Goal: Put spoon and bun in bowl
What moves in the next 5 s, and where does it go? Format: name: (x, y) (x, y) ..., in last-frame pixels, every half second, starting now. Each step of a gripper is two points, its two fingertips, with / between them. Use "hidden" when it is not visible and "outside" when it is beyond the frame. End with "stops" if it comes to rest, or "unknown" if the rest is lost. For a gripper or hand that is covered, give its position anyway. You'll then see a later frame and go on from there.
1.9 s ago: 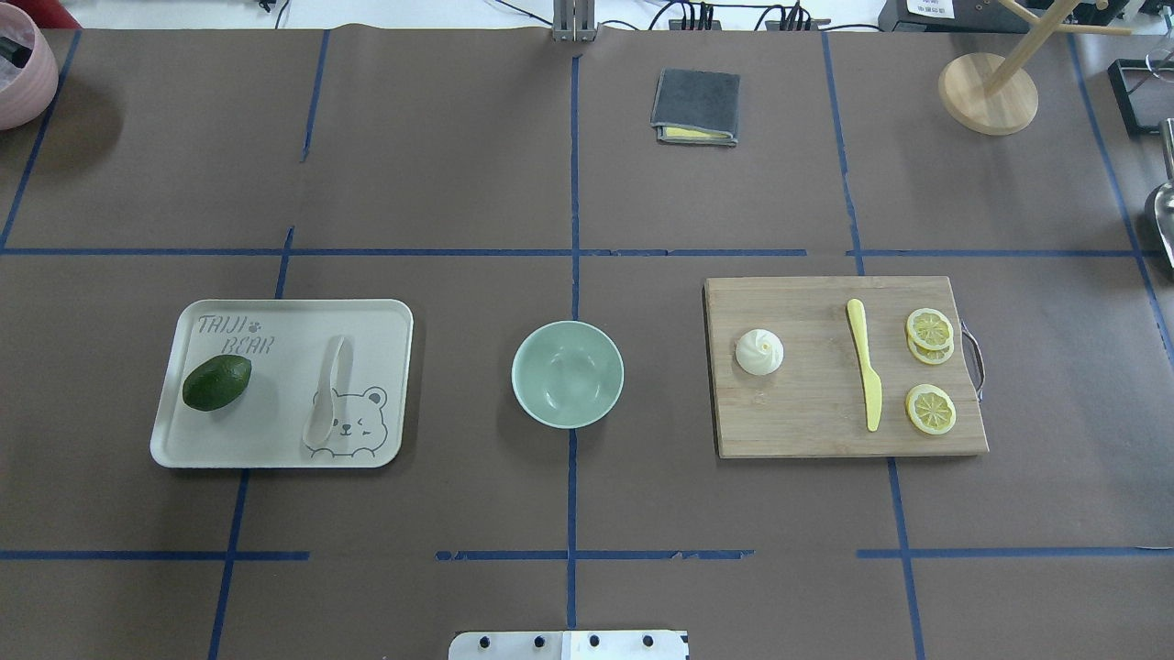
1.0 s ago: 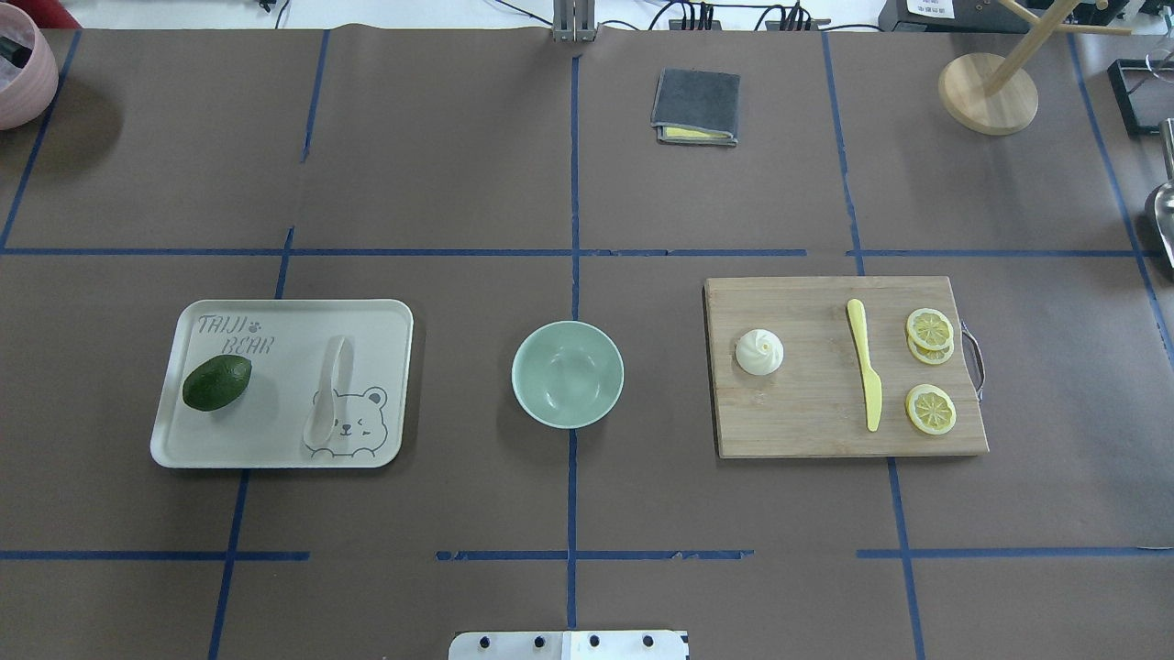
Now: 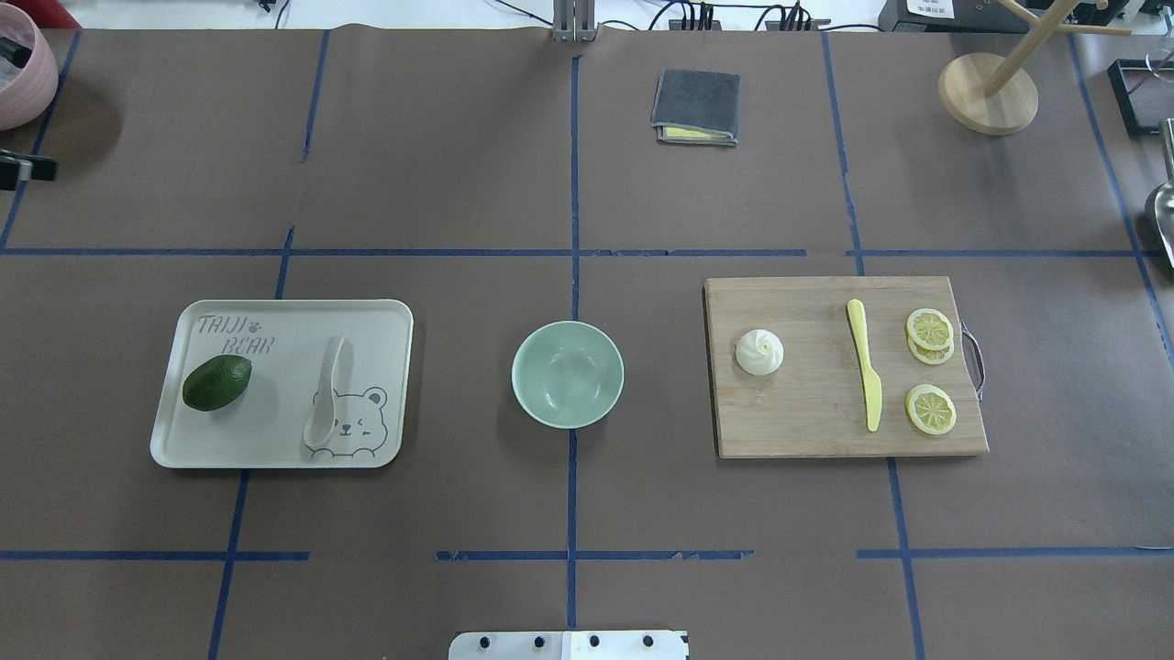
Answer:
white ceramic spoon: (326, 394) (326, 394) (326, 394) (326, 394) (326, 394) (328, 391) (328, 391) (360, 340) (443, 346) (530, 358) (554, 361)
robot's left gripper: outside/(55, 171) (166, 253)/(224, 271) (256, 334)/(318, 336) (299, 358)/(351, 358) (311, 368)/(358, 368) (327, 371)/(351, 371) (339, 369)/(344, 369) (371, 325)/(377, 325) (479, 287)/(484, 284) (530, 324)/(537, 321) (481, 332)/(543, 317)

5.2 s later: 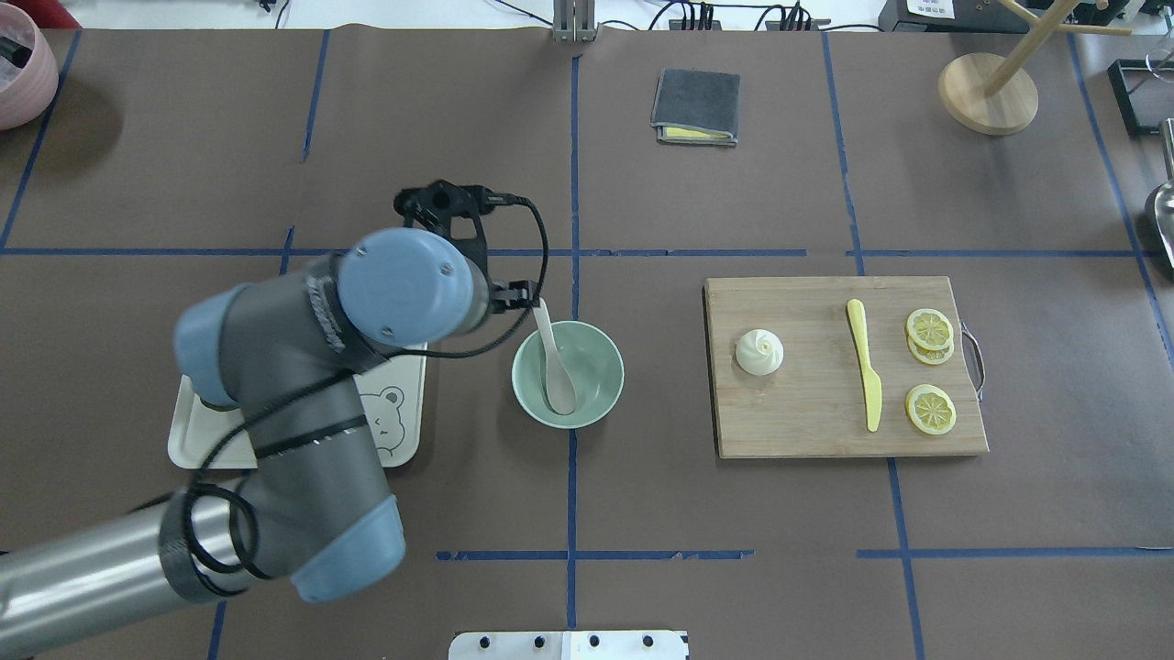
robot's left gripper: (439, 301)/(513, 297) (250, 140)/(326, 168) outside/(3, 138) outside outside outside outside outside stops
robot's right gripper: outside (1126, 147)/outside (974, 140)/(1040, 129) (860, 195)/(934, 183) (781, 309)/(853, 292) (745, 347)/(806, 332) (749, 353)/(796, 341) (753, 345)/(764, 342) (656, 329)/(666, 327) (578, 350)/(586, 350) (553, 355)/(608, 349)

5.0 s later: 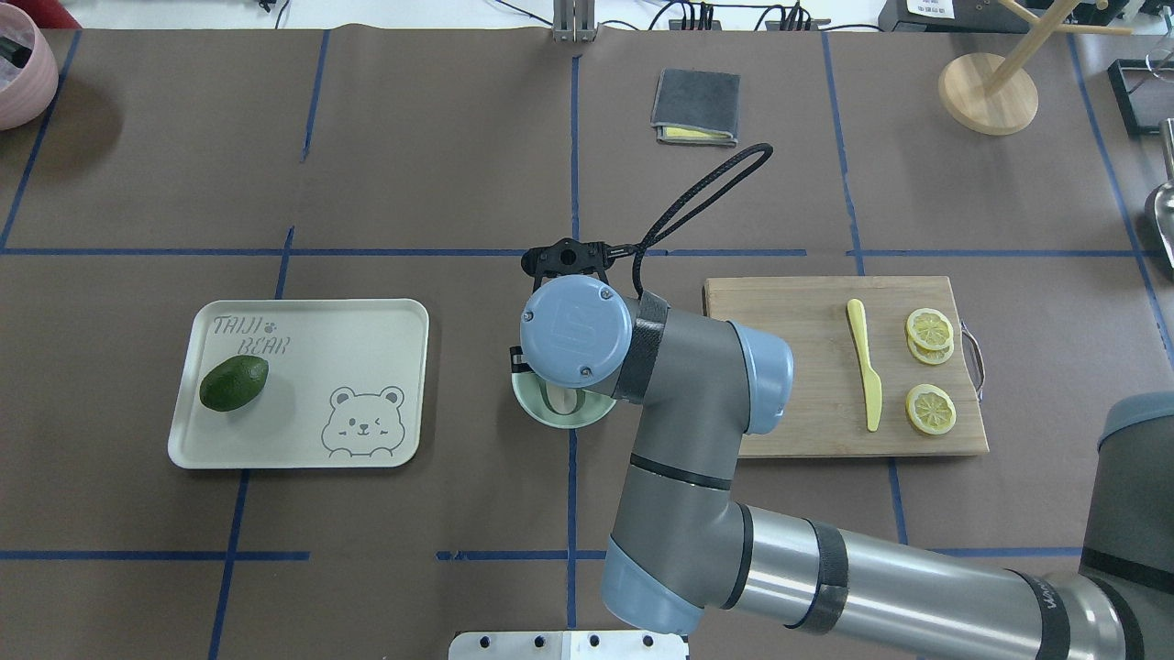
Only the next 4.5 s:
robot's right gripper: (550, 355)/(608, 348) (572, 297)/(647, 287) (803, 154)/(875, 129) (1076, 118)/(1145, 86) outside outside stops

